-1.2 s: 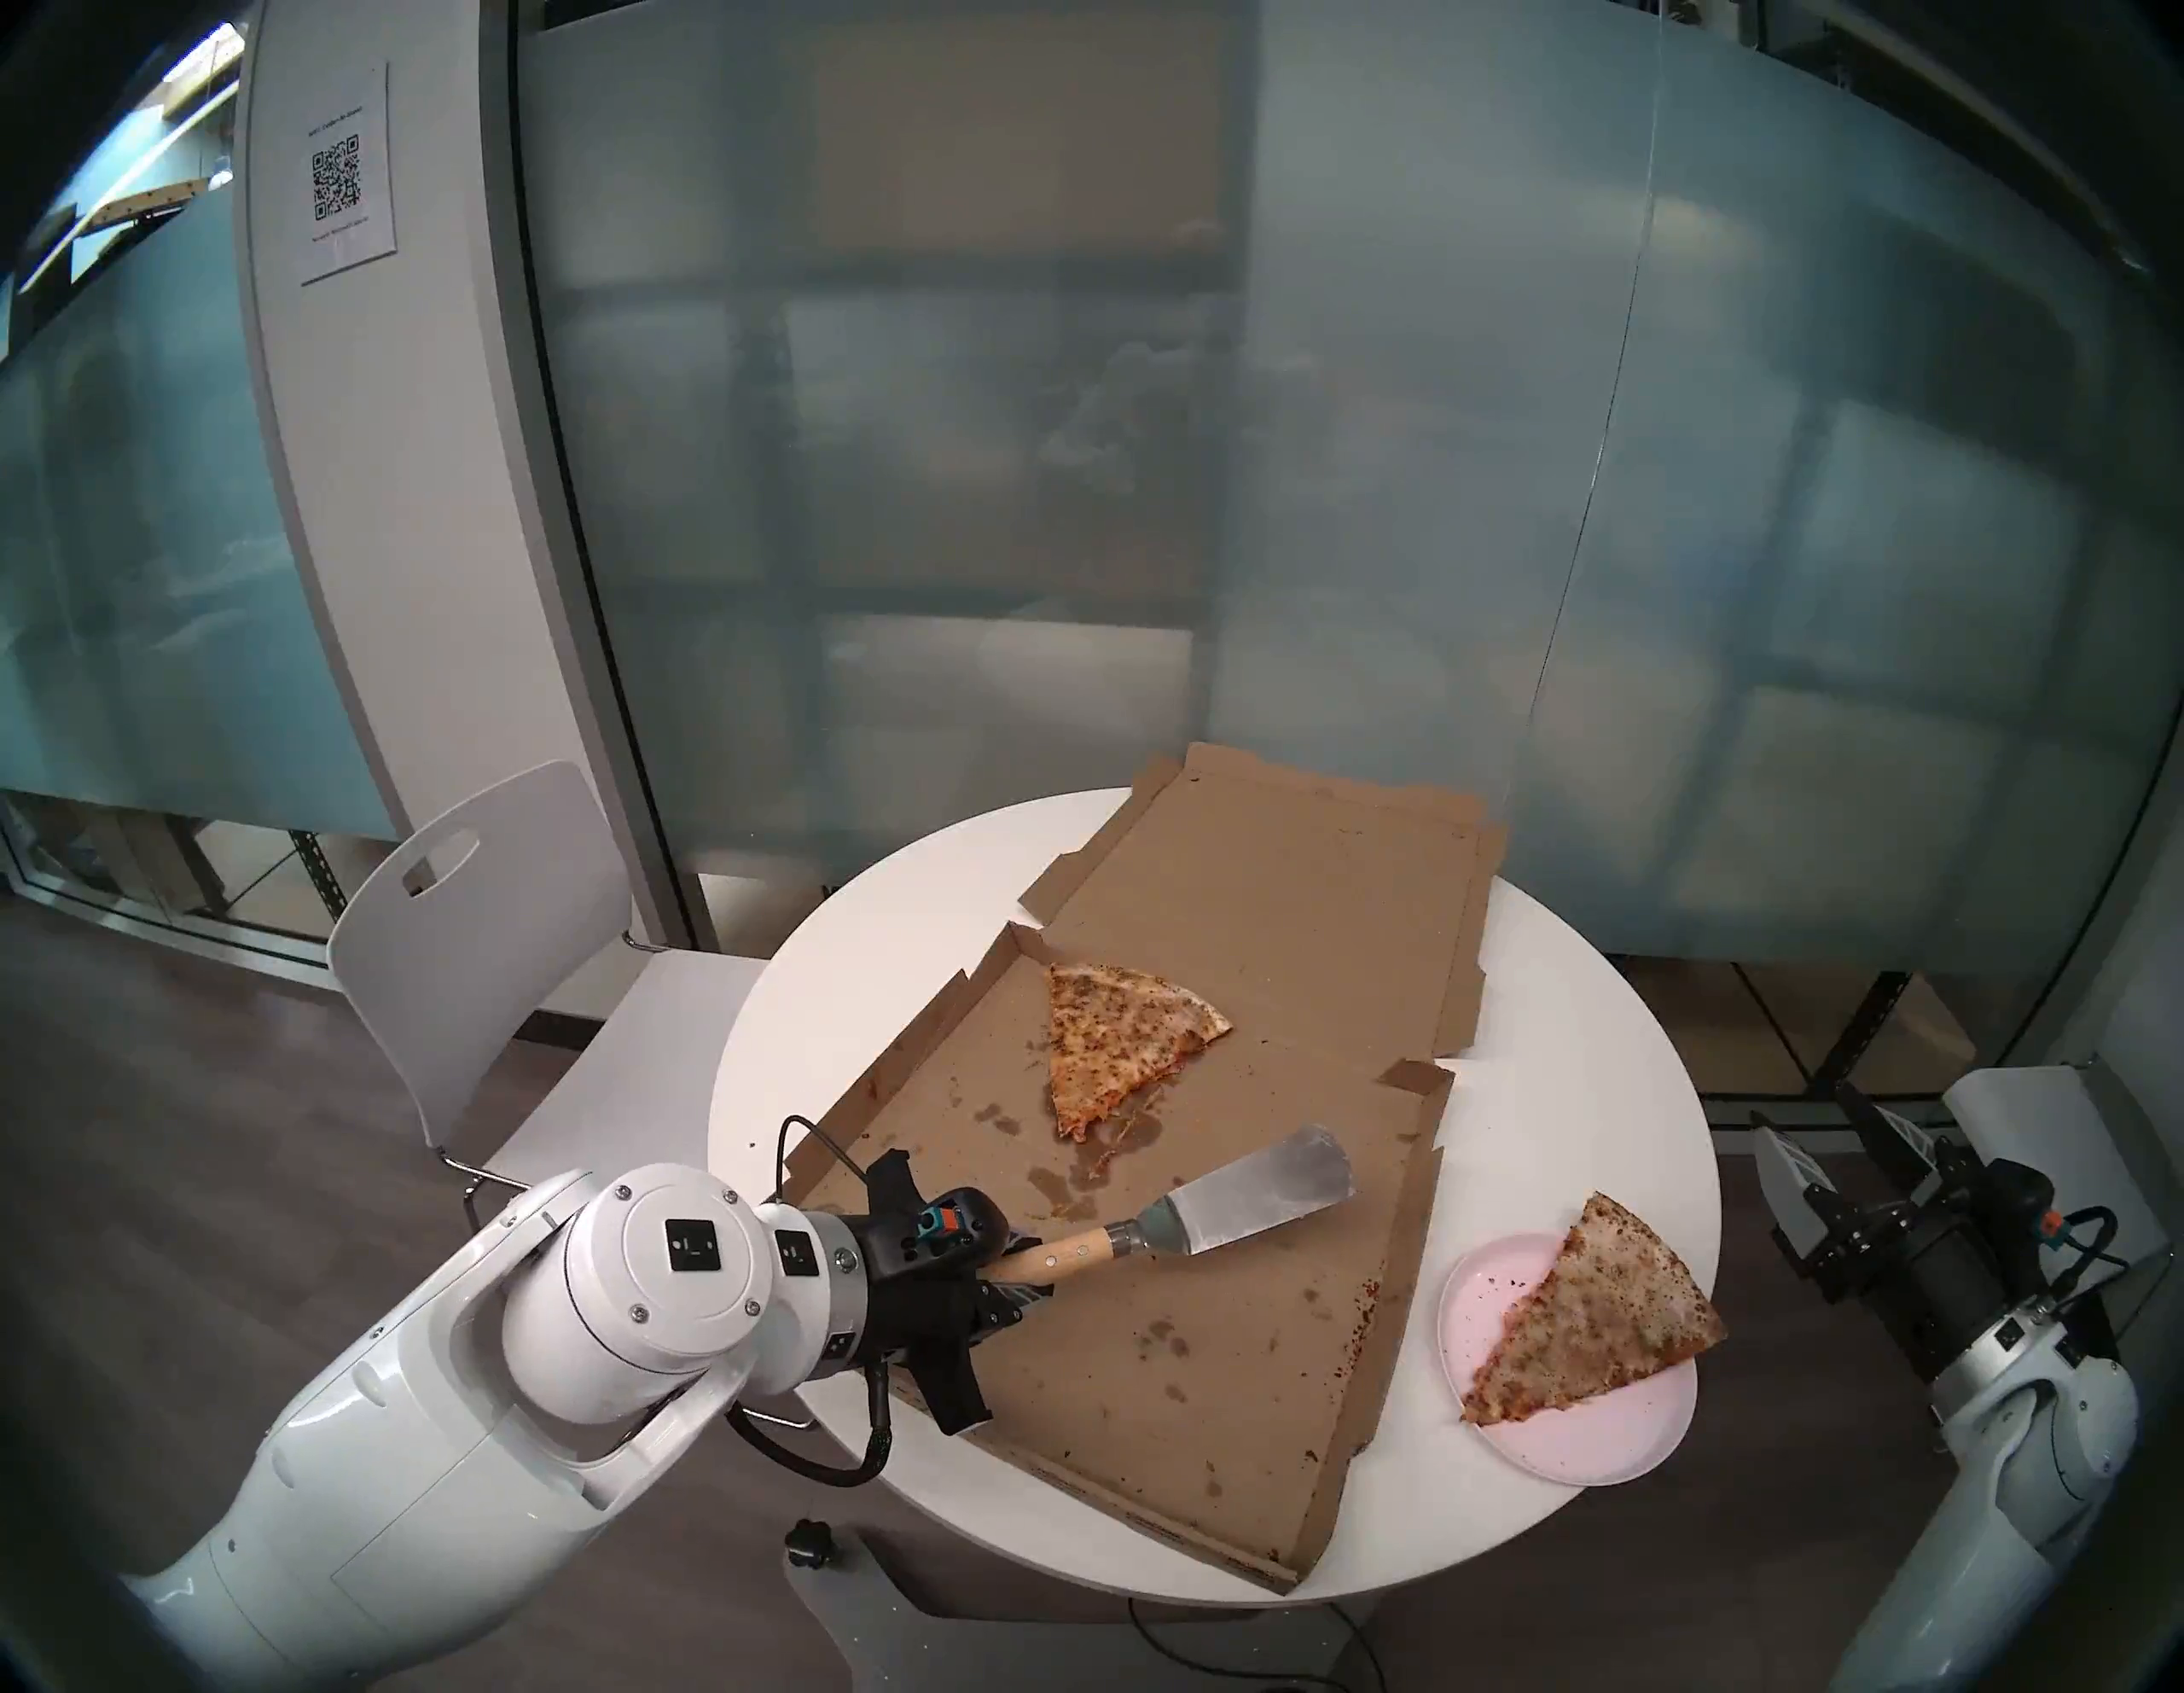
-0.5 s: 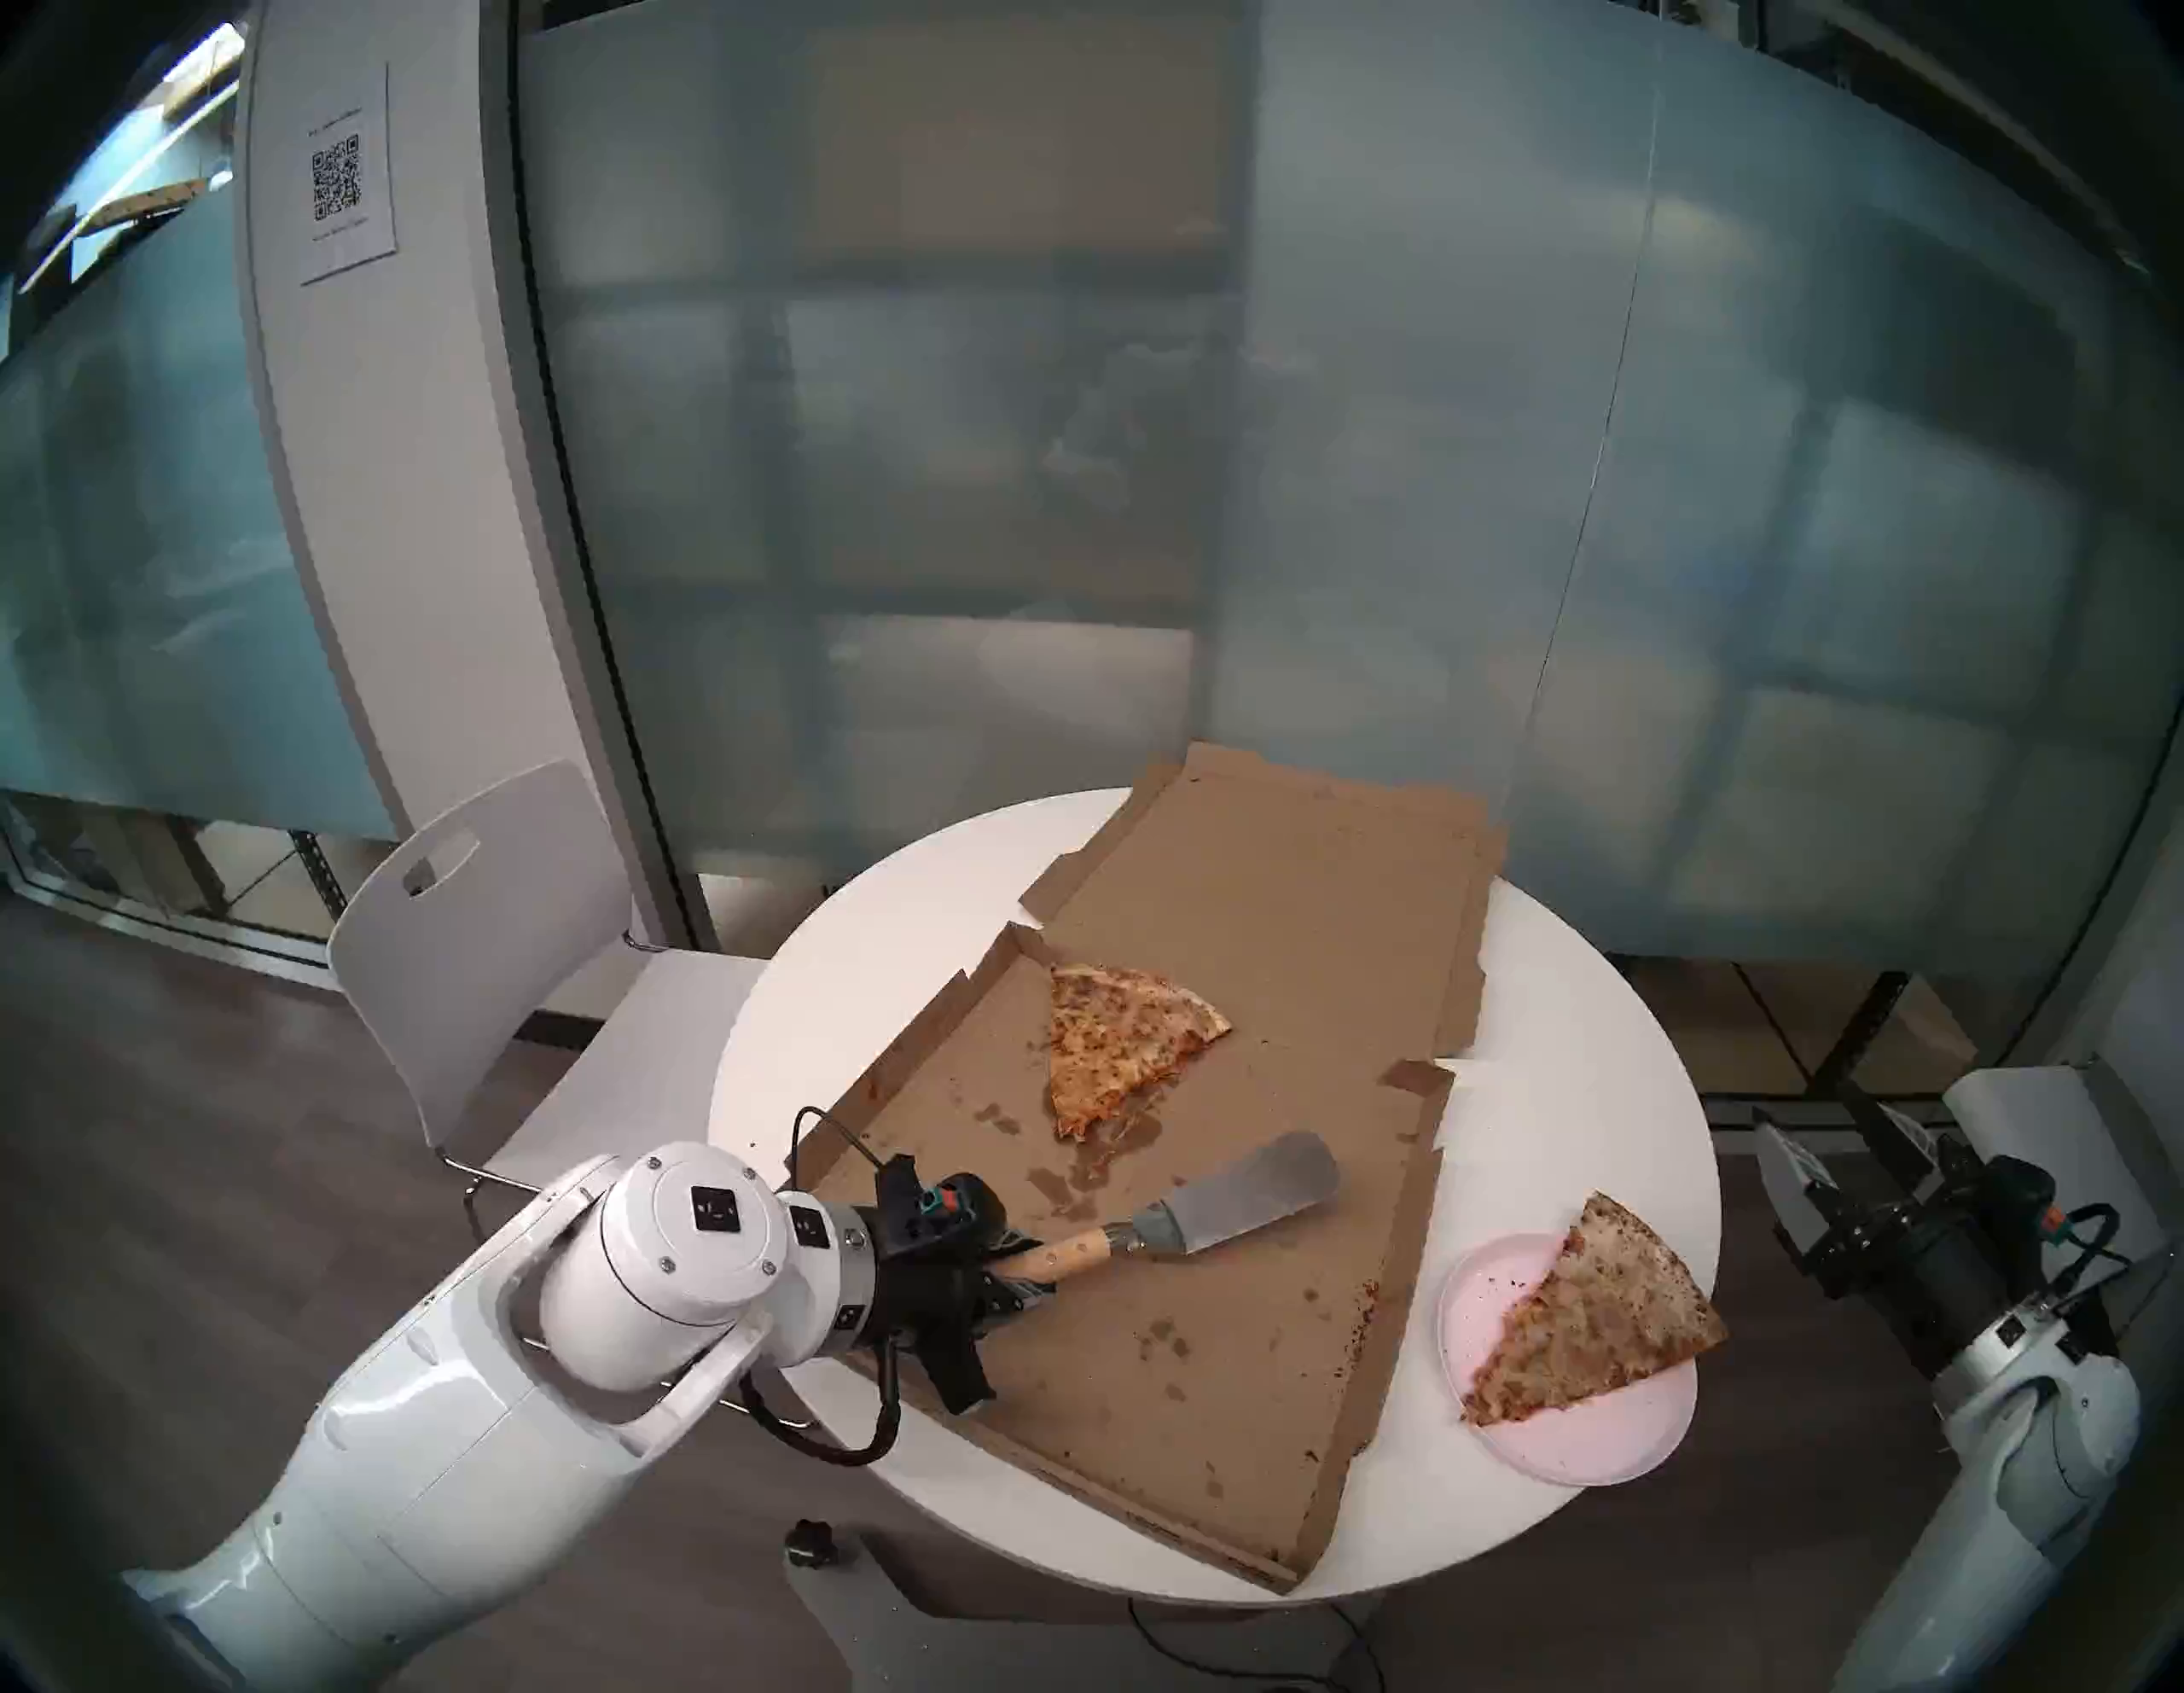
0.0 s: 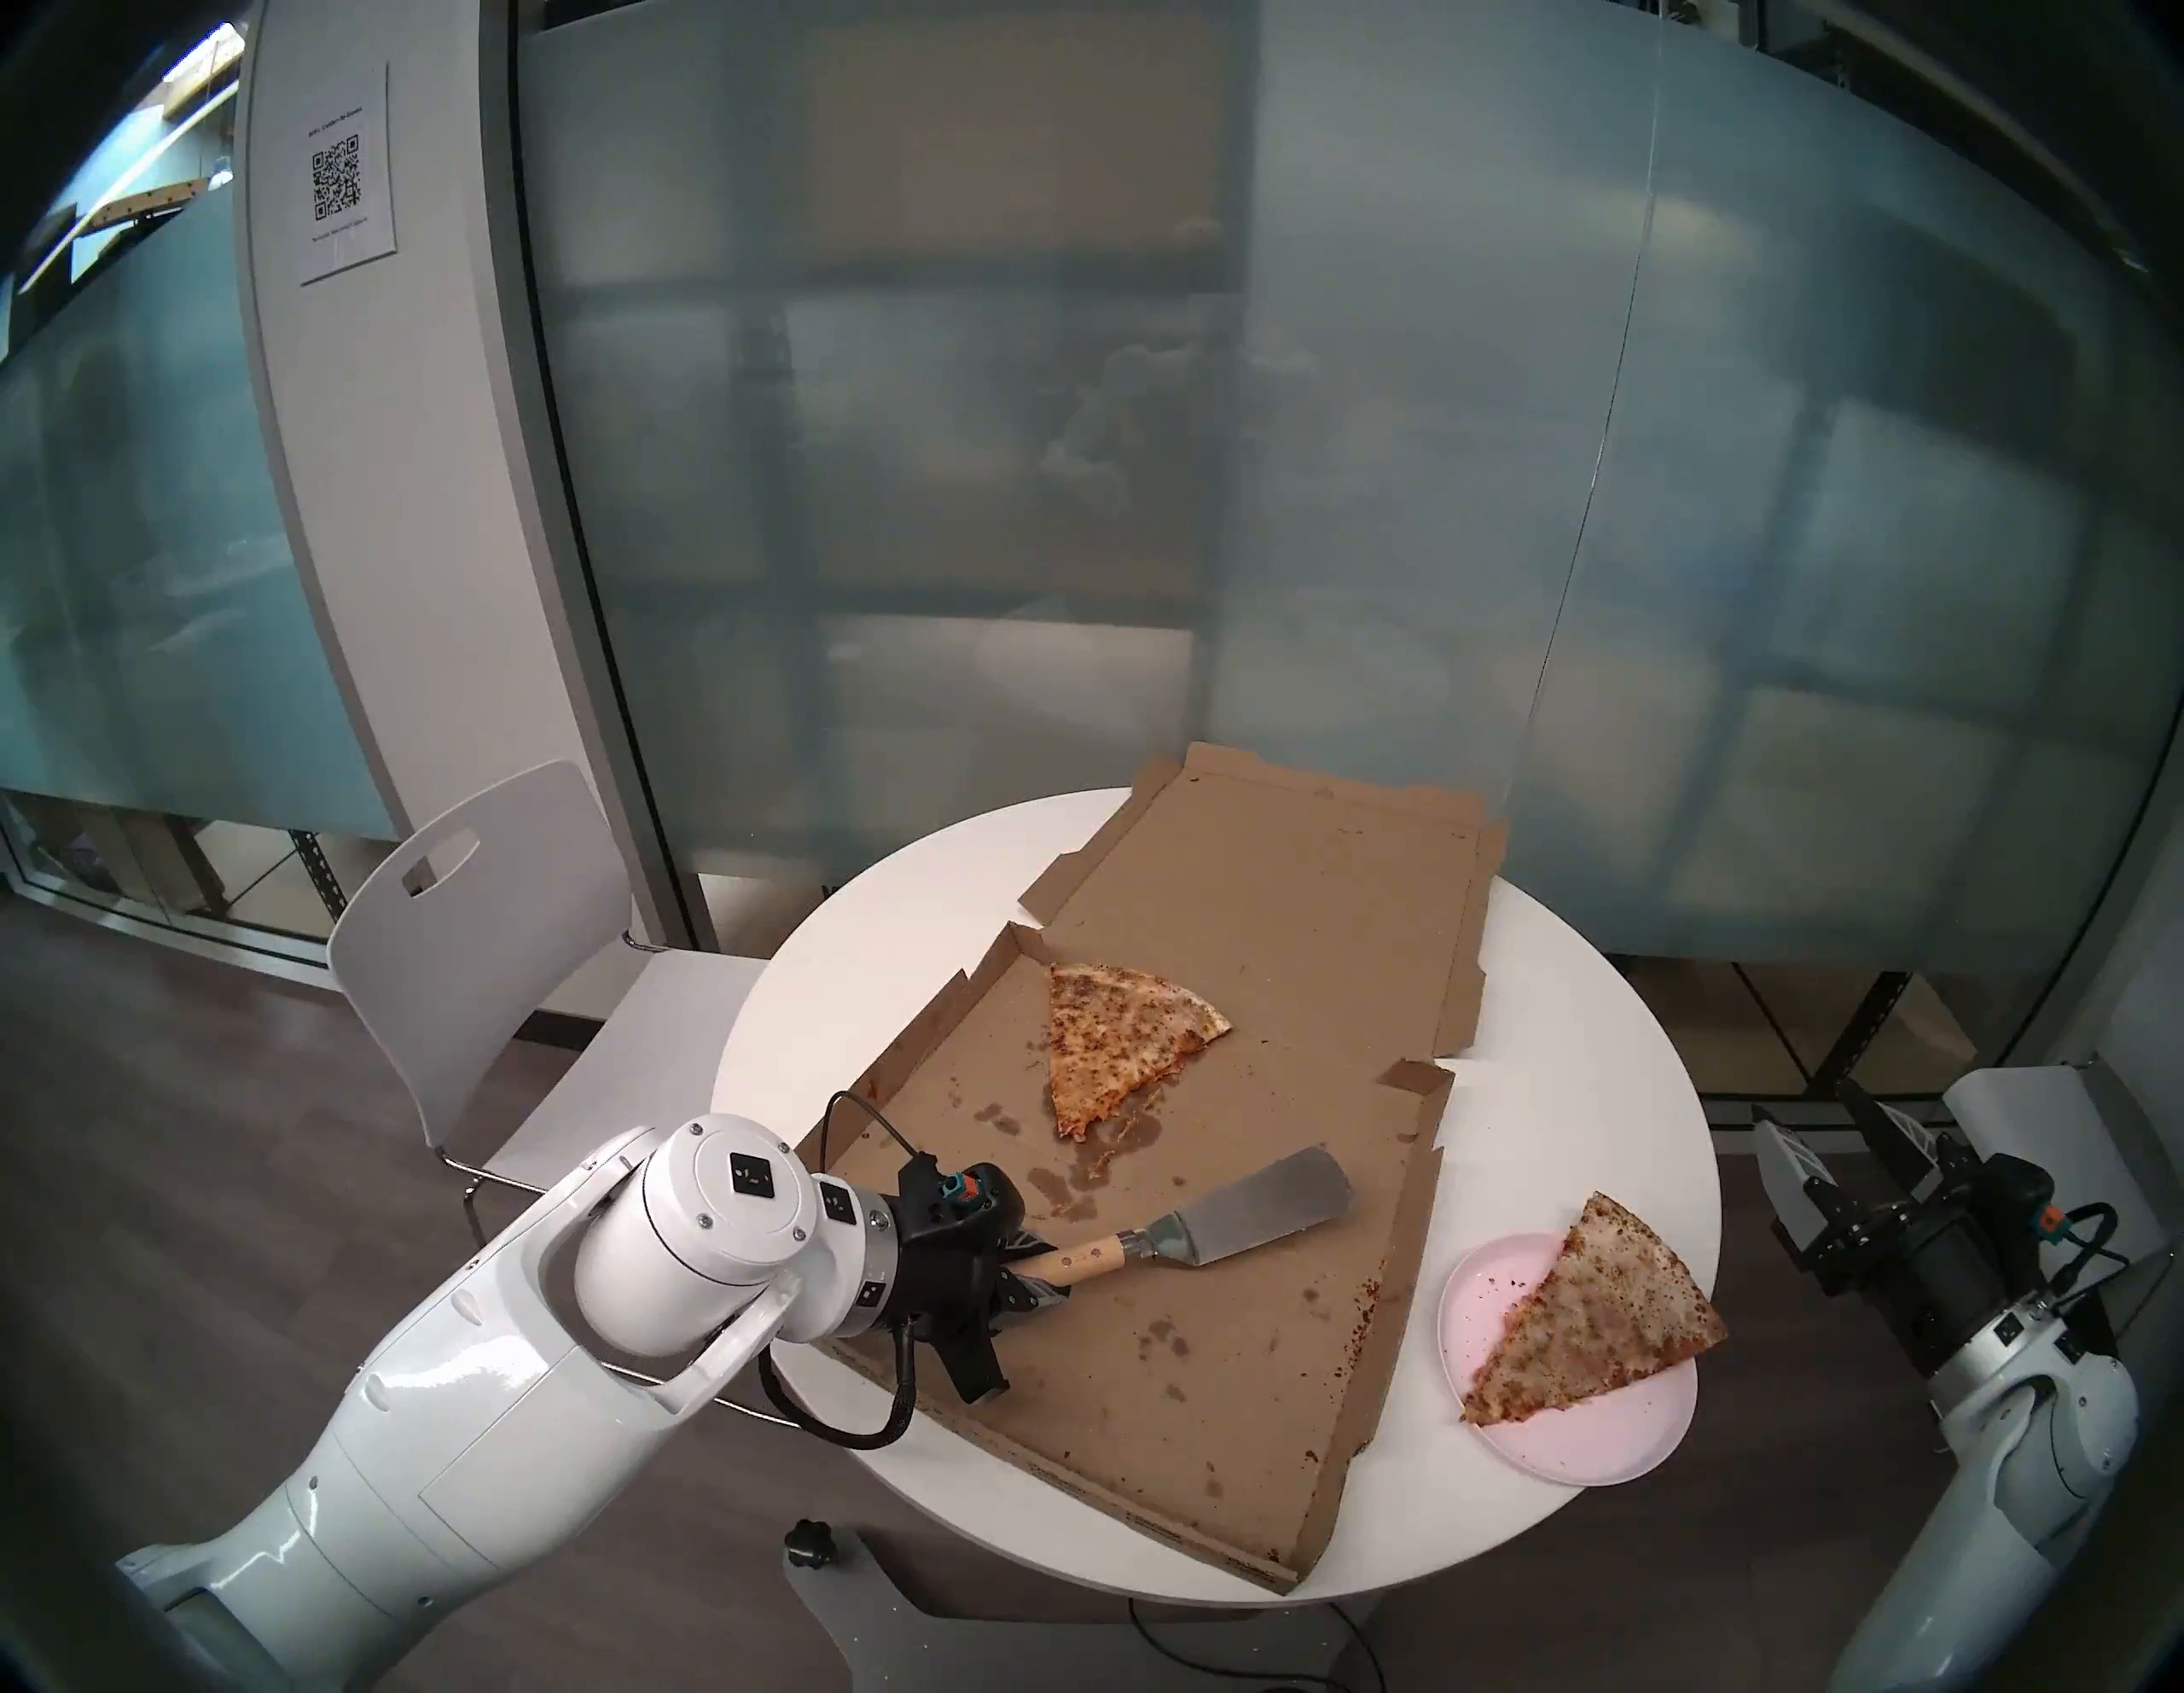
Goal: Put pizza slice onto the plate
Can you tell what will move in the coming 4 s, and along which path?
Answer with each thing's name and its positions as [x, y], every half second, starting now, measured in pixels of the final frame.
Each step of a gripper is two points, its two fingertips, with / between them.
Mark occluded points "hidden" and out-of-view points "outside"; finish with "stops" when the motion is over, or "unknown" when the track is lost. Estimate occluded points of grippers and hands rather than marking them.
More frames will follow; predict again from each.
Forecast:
robot's left gripper: [1057, 1264]/[1067, 1290] [1058, 1271]/[1068, 1296] [1053, 1270]/[1062, 1295] [1051, 1274]/[1060, 1304] [1050, 1270]/[1063, 1309] [1023, 1241]/[1049, 1313] [999, 1161]/[1048, 1264] [958, 1134]/[1022, 1230] [961, 1145]/[1030, 1239]

